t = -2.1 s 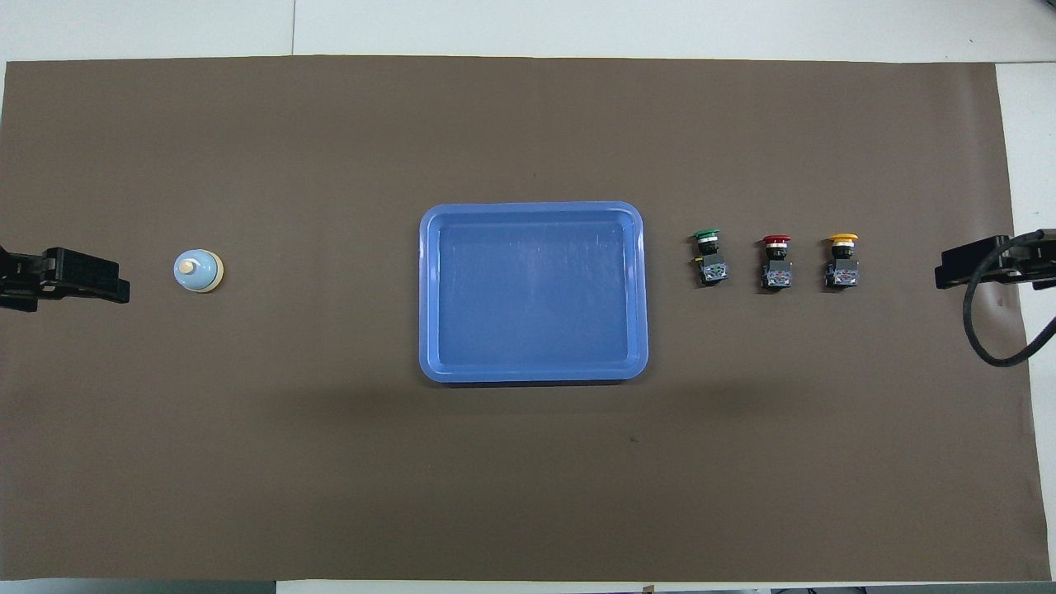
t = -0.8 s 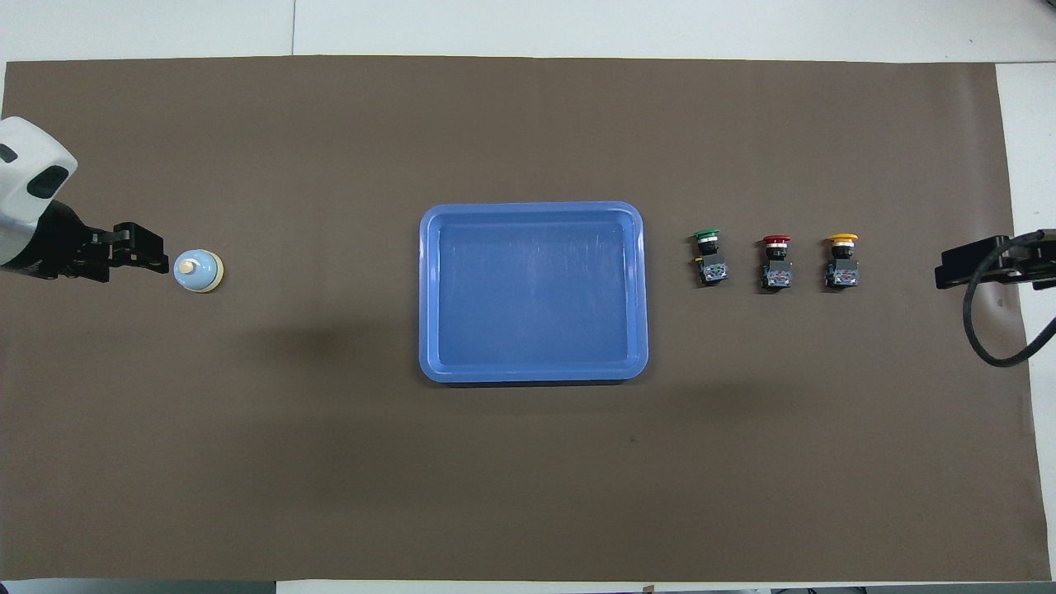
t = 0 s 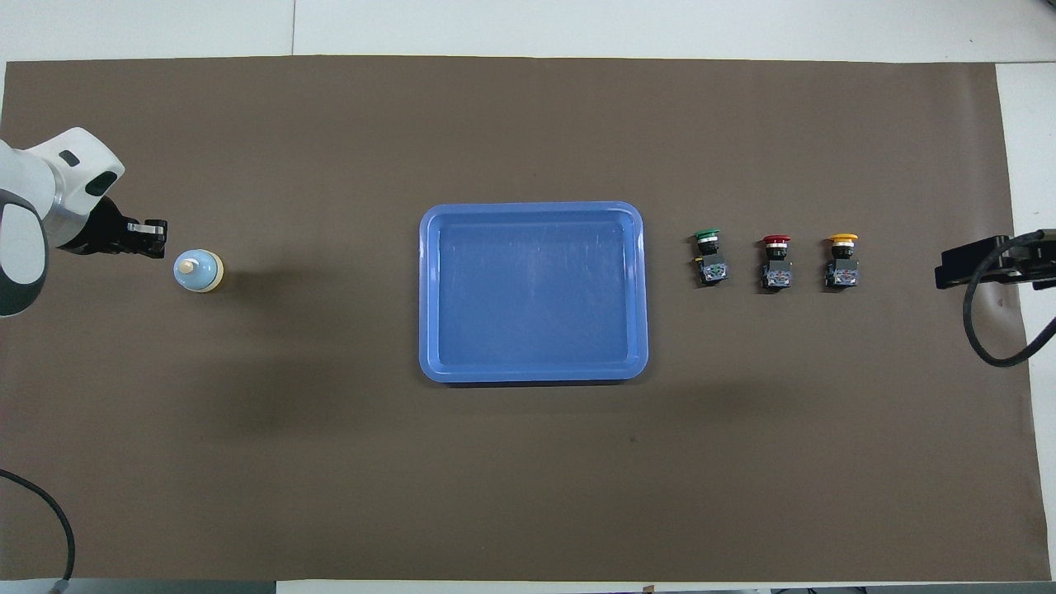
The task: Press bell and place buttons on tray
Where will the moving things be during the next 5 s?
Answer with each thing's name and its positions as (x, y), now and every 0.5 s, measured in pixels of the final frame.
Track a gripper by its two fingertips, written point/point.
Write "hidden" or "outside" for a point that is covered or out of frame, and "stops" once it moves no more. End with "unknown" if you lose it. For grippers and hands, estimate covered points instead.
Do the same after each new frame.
robot's left gripper: (145, 245)/(144, 245) (166, 254)/(165, 254) (172, 257)/(171, 257) (141, 258)/(89, 260) (117, 298)/(31, 298) (125, 284)/(36, 287) (142, 283)/(53, 285) stops
robot's right gripper: (1036, 277)/(945, 277) (1036, 277)/(945, 277) (1036, 277)/(945, 277) (1036, 277)/(945, 277) outside/(965, 286) (1050, 285)/(962, 286) (964, 249)/(891, 252) (917, 251)/(852, 254) (894, 271)/(833, 273) (879, 273)/(823, 276) (866, 267)/(814, 269)

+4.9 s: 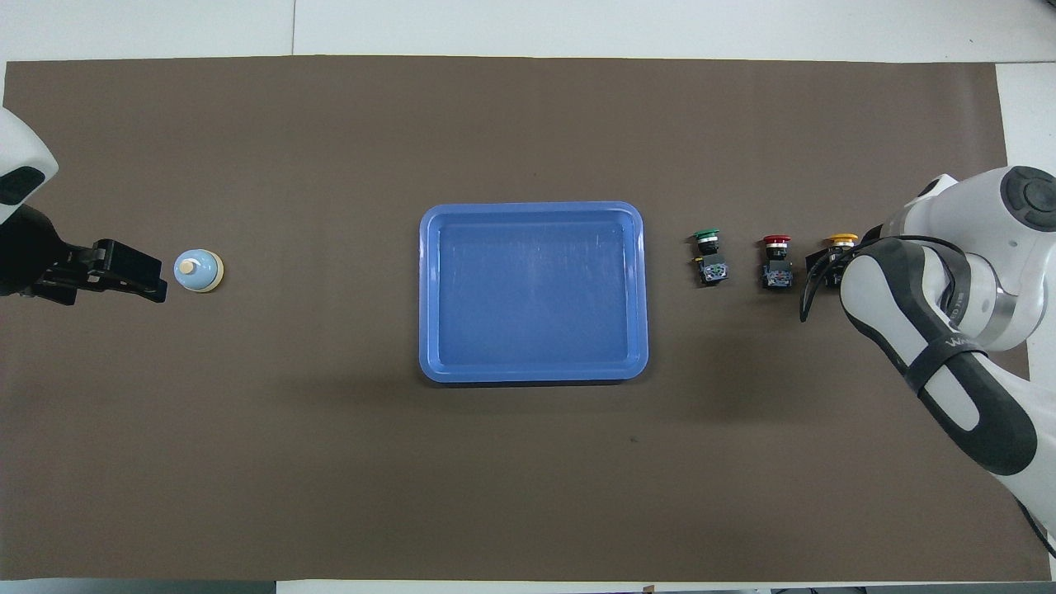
yellow push button: (842, 262) (837, 259) (760, 231) hidden hidden (599, 272) (599, 272) (599, 272) (599, 272) (599, 272) hidden
robot's right gripper: (867, 267)/(814, 269) (850, 263)/(826, 264) (734, 252)/(707, 248) (625, 273)/(599, 267) (628, 278)/(587, 269) (790, 233)/(728, 230) (818, 246)/(760, 245) (800, 257)/(754, 256) (782, 255)/(756, 256) (661, 244)/(633, 243) (569, 268)/(543, 266)

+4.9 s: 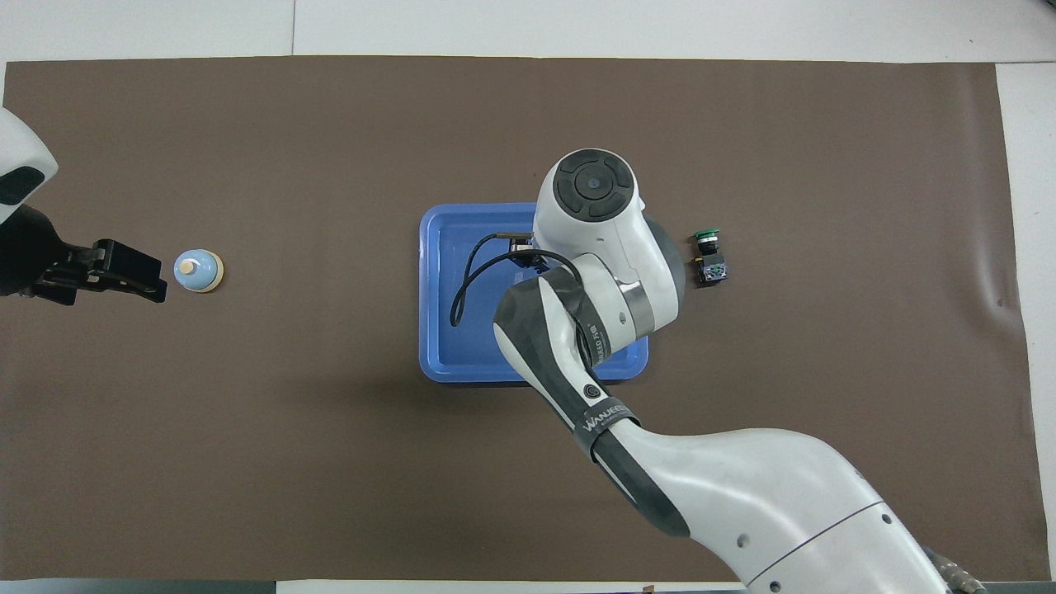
green push button: (711, 257) (711, 257) hidden hidden hidden (711, 257) hidden hidden hidden hidden (495, 261)
robot's right gripper: (574, 265)/(547, 263) (583, 274)/(535, 269) (703, 228)/(641, 228) (749, 239)/(691, 246) (739, 256)/(684, 263) (718, 266)/(695, 270) (679, 246)/(652, 246) (566, 249)/(539, 247) (508, 273)/(484, 269) (514, 266)/(477, 260) (653, 191)/(585, 179)

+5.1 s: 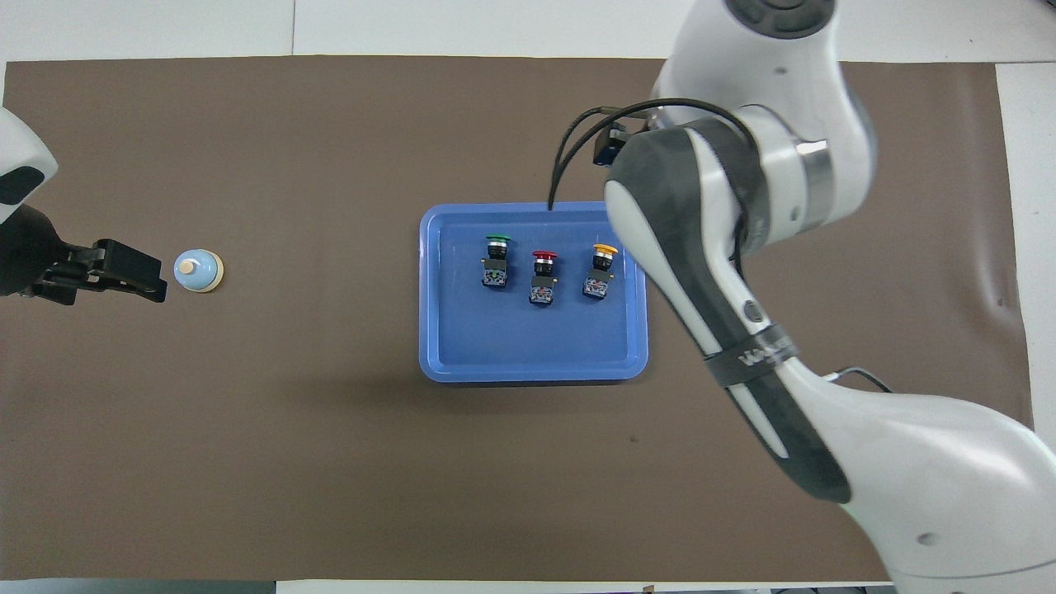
robot's left gripper: (148, 287)/(59, 291) (148, 287)/(59, 291) (148, 287)/(59, 291) (148, 287)/(59, 291) (148, 287)/(59, 291) (148, 287)/(59, 291) (117, 270)/(86, 273) (129, 278)/(128, 278) (153, 261)/(152, 261) (161, 259)/(160, 259) (166, 260)/(165, 260)
robot's right gripper: (689, 182)/(619, 171) (889, 191)/(813, 184) (985, 235)/(895, 230) (1000, 247)/(912, 247) (1007, 248)/(918, 248) (1021, 250)/(931, 250) (1019, 255)/(929, 256) stops

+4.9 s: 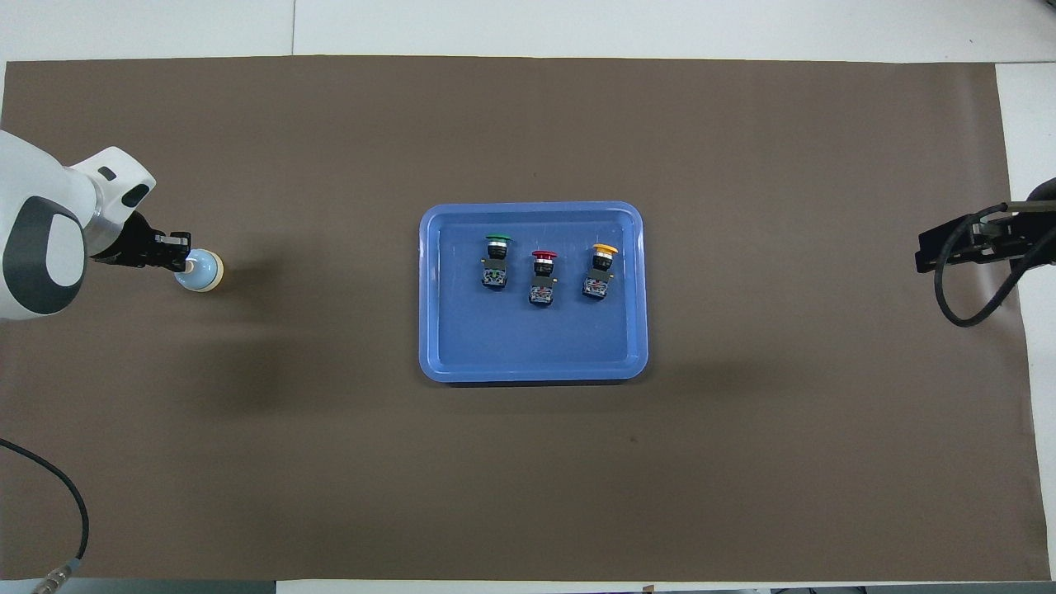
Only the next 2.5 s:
robot's left gripper: (167, 259)/(167, 259) (157, 261)/(133, 263) (144, 284)/(64, 287) (142, 283)/(62, 289) (133, 283)/(49, 291) (145, 278)/(60, 288)

